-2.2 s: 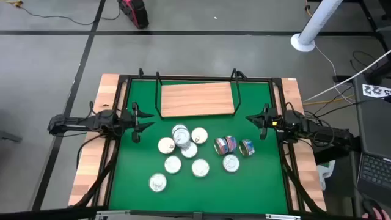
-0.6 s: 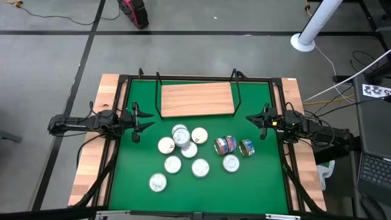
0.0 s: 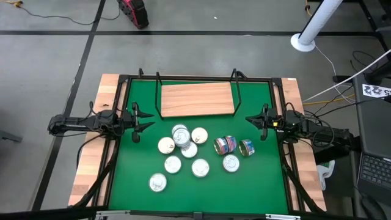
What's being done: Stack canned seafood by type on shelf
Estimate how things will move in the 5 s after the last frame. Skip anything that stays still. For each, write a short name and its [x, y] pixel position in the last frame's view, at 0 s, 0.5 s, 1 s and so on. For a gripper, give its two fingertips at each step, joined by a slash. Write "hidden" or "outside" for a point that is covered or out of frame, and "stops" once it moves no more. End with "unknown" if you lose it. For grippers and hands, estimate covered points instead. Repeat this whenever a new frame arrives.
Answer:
robot's right gripper: [246, 119]/[246, 118] [246, 120]/[246, 117] [249, 128]/[247, 122] [249, 129]/[250, 124] [242, 129]/[244, 125] [244, 140]/[249, 136] stops

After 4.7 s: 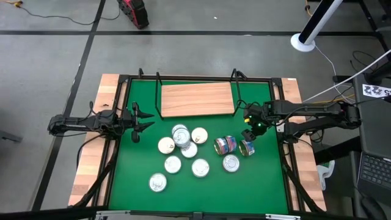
blue and green seafood can: [246, 148] [246, 148] [246, 148] [246, 148] [246, 148] [246, 148] [246, 148] [246, 148] [248, 148] [242, 138] [225, 114]
robot's right gripper: [246, 141]/[251, 137] [246, 139]/[251, 135] [245, 140]/[250, 137] [244, 142]/[252, 137] [243, 148]/[252, 141] [244, 149]/[253, 141] [243, 150]/[252, 142] [243, 150]/[252, 142] [246, 150]/[250, 146] [242, 143]/[247, 138] [225, 115]/[228, 111]

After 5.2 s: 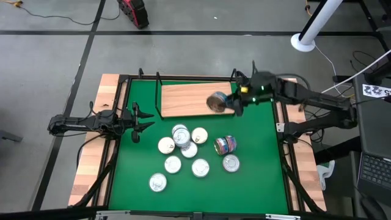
blue and green seafood can: [217, 102] [203, 99] [192, 105] [190, 106] [190, 105] [190, 104] stops
robot's right gripper: [220, 103]/[222, 99] [205, 99]/[206, 96] [193, 104]/[194, 103] [192, 105]/[194, 104] [192, 103]/[195, 101] [192, 103]/[195, 101] [193, 102]/[198, 100] [193, 100]/[199, 98] [193, 101]/[197, 99] [196, 94]/[199, 90] [207, 90]/[208, 82]

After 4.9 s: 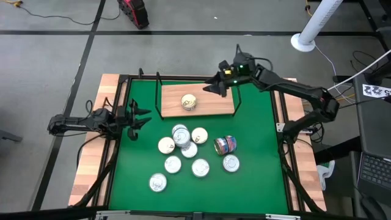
robot's left gripper: [151, 112]/[151, 118] [162, 116]/[162, 123] [196, 120]/[196, 127] [210, 121]/[211, 129] [210, 130]/[210, 137] [209, 136]/[209, 144] [208, 141]/[208, 149] [208, 139]/[208, 147] [209, 132]/[209, 140] stops
robot's right gripper: [204, 89]/[205, 82] [218, 103]/[219, 91] [231, 131]/[228, 118] [233, 134]/[232, 122] [235, 137]/[241, 128] [231, 140]/[237, 132] [229, 138]/[237, 132] [228, 139]/[236, 133] [228, 140]/[236, 134] [227, 142]/[236, 136] [227, 144]/[235, 138]

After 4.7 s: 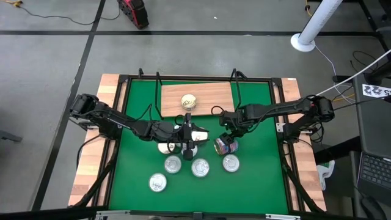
pink and blue seafood can: [231, 144] [231, 144] [232, 144] [230, 142] [224, 137] [217, 131] [197, 103] [185, 86] stops
pink and blue seafood can: [221, 146] [219, 147] [217, 148] [216, 149] [214, 150] stops
robot's left gripper: [209, 132]/[209, 140] [209, 132]/[209, 140] [209, 132]/[209, 140] [209, 132]/[209, 140] [206, 128]/[207, 136] [194, 118]/[195, 126] [184, 111]/[185, 119] stops
robot's right gripper: [226, 143]/[235, 137] [227, 145]/[236, 138] [229, 144]/[238, 138] [230, 143]/[237, 139] [231, 144]/[236, 140] [218, 134]/[222, 130] [200, 102]/[204, 99] [187, 78]/[189, 77] [189, 84]/[191, 85] stops

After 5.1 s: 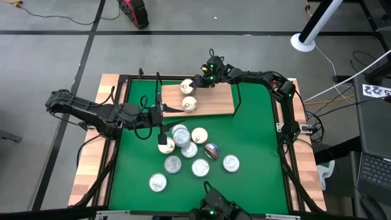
robot's left gripper: [184, 112]/[185, 120] [184, 112]/[185, 120] [184, 112]/[185, 120] [184, 115]/[185, 123] [188, 118]/[188, 126] [187, 121]/[188, 129] stops
robot's right gripper: [190, 85]/[195, 86] [192, 85]/[197, 86] [192, 83]/[198, 83] [197, 76]/[201, 74] [204, 109]/[208, 102] [214, 141]/[220, 132] [213, 150]/[219, 143] [211, 154]/[217, 146] [209, 153]/[216, 146] stops

